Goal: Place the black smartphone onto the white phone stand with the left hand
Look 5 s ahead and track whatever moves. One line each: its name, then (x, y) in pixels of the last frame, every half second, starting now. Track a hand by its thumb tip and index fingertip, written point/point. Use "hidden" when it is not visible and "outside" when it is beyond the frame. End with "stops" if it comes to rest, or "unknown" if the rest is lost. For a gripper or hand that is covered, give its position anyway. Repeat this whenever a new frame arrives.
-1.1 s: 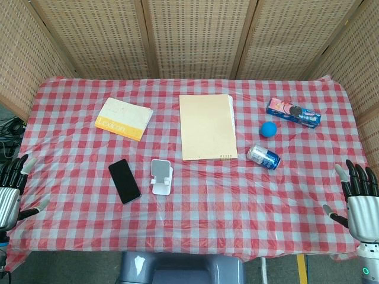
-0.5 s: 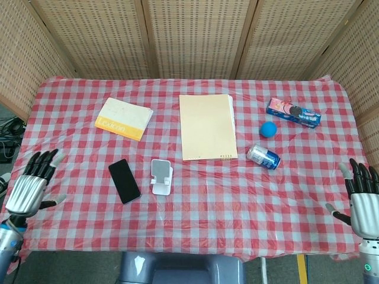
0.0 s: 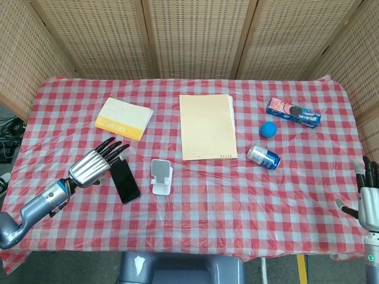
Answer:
black smartphone: (124, 181) (124, 181) (124, 181) (125, 181) (126, 181) (127, 181) (127, 182) (126, 177) (126, 169) (135, 159) (152, 153)
left robot hand: (105, 180)/(129, 154) (109, 184)/(135, 163) (113, 184)/(137, 166) (116, 185)/(137, 171) (117, 186)/(140, 174) (117, 186)/(140, 175) (117, 188)/(140, 178) (117, 183)/(138, 174) (117, 175)/(137, 167) (127, 167)/(147, 163) (143, 164)/(166, 163)

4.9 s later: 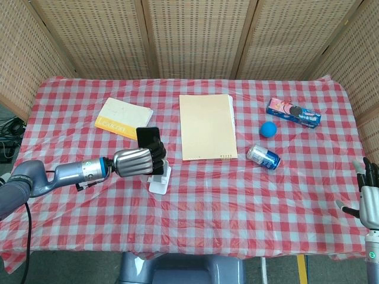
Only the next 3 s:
black smartphone: (150, 151) (159, 157) (158, 159) stops
left robot hand: (142, 163)/(164, 162) (150, 168)/(172, 170) (149, 170)/(170, 172) (150, 171)/(173, 173) (150, 173)/(179, 173) (149, 176)/(177, 169) (110, 165)/(118, 130)
right robot hand: (337, 201)/(354, 160) (337, 202)/(354, 161) (336, 202)/(354, 161) (335, 202)/(351, 161) (335, 202)/(350, 162) (333, 203)/(348, 162) (333, 204)/(347, 163)

